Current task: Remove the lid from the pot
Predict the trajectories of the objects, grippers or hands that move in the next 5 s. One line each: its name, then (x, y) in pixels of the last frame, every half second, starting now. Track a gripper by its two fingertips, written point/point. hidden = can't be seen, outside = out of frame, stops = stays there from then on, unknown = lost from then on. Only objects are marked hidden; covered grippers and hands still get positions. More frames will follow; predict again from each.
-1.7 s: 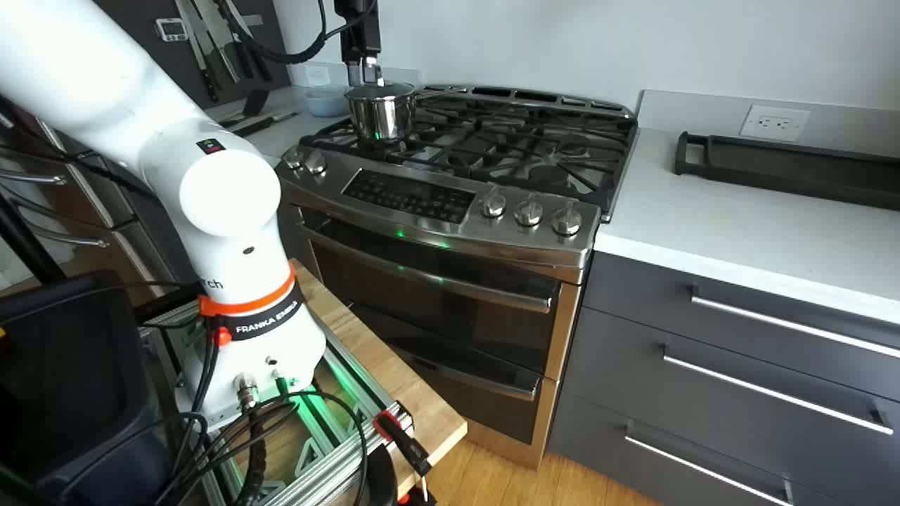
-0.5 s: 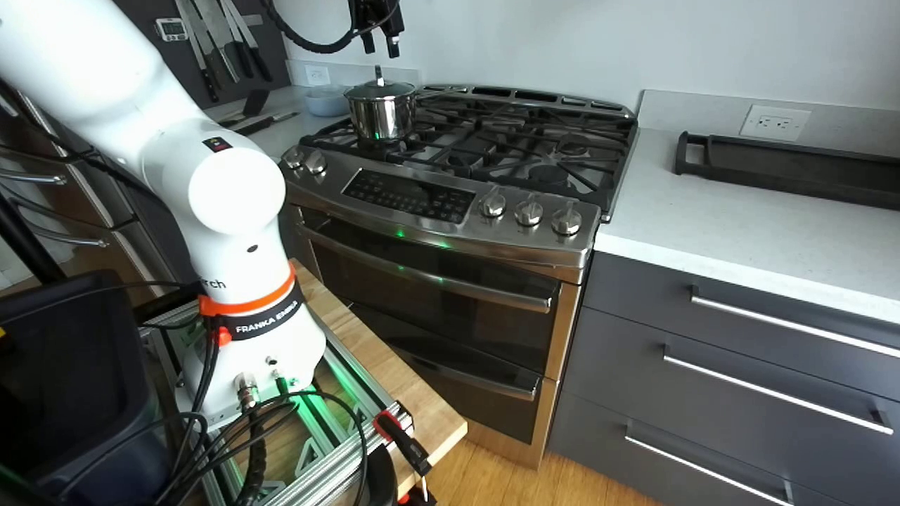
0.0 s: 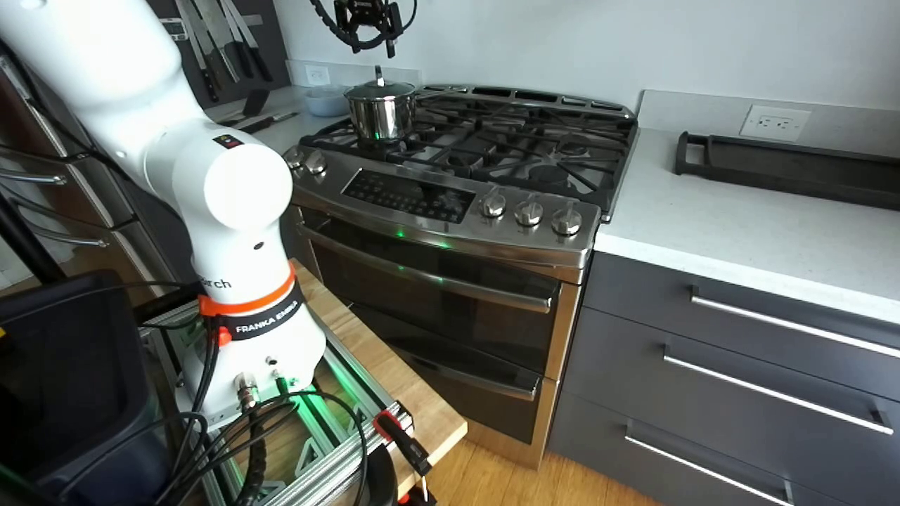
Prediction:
glass pot lid: (380, 89) (380, 89) (380, 89) (380, 89) (380, 89) (380, 88) (382, 81) (383, 74) (370, 58) (338, 54) (310, 61)
gripper: (392, 57)/(359, 53) (389, 61)/(353, 60) (389, 62)/(353, 61) (393, 68)/(357, 70) (386, 77)/(369, 77) (383, 78)/(377, 78) (384, 76)/(379, 76) (387, 64)/(382, 65) (375, 44)/(370, 44) (342, 39)/(336, 39) (312, 50)/(307, 50)

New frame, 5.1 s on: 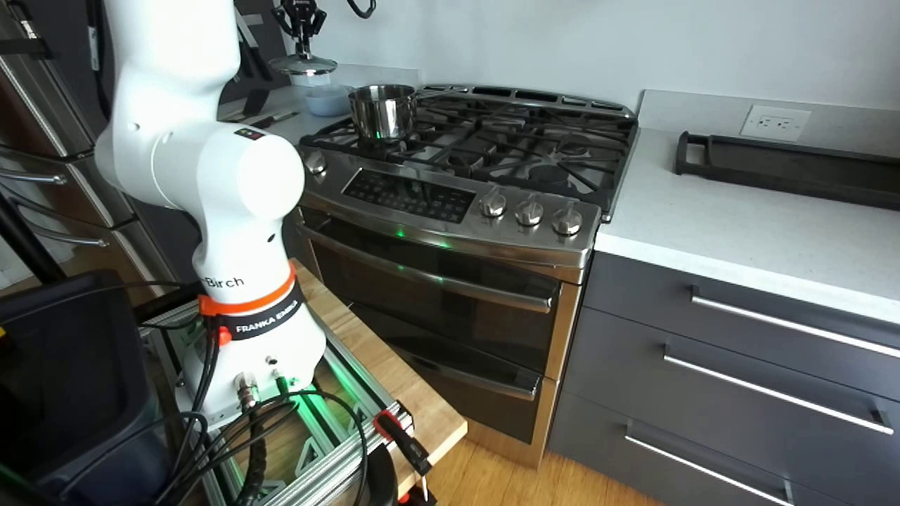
glass pot lid: (304, 63) (301, 65) (294, 73) (286, 82) (289, 100) (293, 119) (296, 127) stops
gripper: (308, 52)/(303, 52) (305, 53)/(300, 53) (305, 55)/(300, 55) (291, 71)/(286, 72) (287, 90)/(282, 91) (294, 109)/(290, 110) (296, 115)/(292, 116) stops

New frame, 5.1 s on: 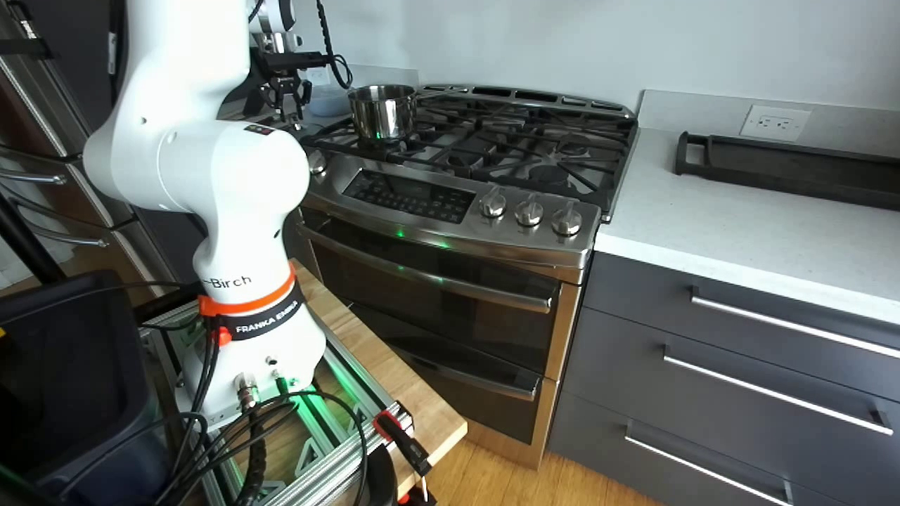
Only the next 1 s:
gripper: (301, 118)/(285, 121) (307, 95)/(277, 100) (300, 49)/(267, 53)

